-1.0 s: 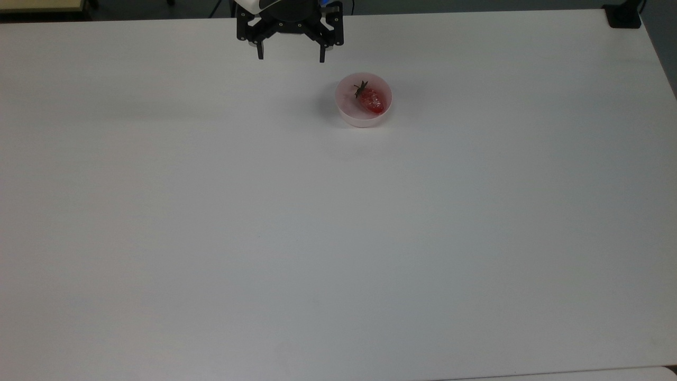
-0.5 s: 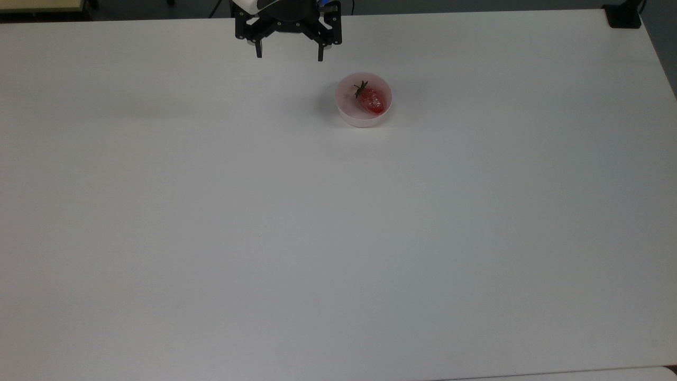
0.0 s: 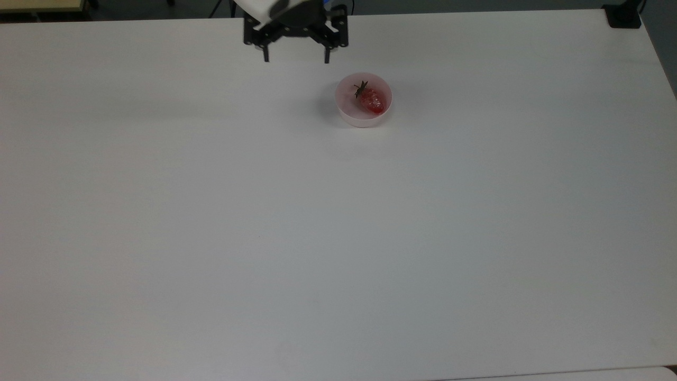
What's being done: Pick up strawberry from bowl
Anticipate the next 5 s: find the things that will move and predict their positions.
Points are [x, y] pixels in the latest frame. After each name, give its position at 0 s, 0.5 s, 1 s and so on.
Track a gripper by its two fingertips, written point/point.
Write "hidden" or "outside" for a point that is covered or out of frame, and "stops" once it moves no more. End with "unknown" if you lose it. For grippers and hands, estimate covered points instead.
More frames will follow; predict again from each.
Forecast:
red strawberry: [370, 99] [370, 99] [370, 99] [370, 99] [366, 99] [362, 99] [354, 99] [287, 122] [230, 154] [225, 164] [224, 164]
gripper: [268, 57]/[322, 59] [317, 76]/[364, 71] [341, 87]/[378, 79] [352, 105]/[382, 98] [358, 108]/[376, 103] [352, 109]/[368, 105] [346, 103]/[365, 99] [287, 123]/[308, 120] [222, 156]/[242, 154] [199, 160]/[245, 156] [205, 56]/[260, 55]

